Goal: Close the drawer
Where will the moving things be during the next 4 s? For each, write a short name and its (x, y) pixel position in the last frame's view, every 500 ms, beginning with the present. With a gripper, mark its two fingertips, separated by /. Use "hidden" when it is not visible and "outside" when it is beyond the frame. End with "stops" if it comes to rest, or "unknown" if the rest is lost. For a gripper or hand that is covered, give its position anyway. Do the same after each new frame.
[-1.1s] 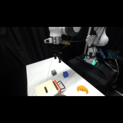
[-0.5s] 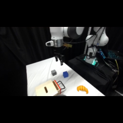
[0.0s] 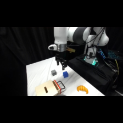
red-fronted wooden drawer with black handle: (53, 88) (53, 88) (53, 88) (53, 88) (53, 89) (53, 89) (52, 89) (50, 90) (49, 91)
black robot gripper: (58, 65)/(63, 70) (58, 71)/(63, 76) (59, 76)/(64, 82) (58, 78)/(63, 84) (58, 80)/(62, 87) (57, 81)/(61, 89) (56, 82)/(60, 89) (55, 82)/(59, 90) (55, 82)/(58, 90)

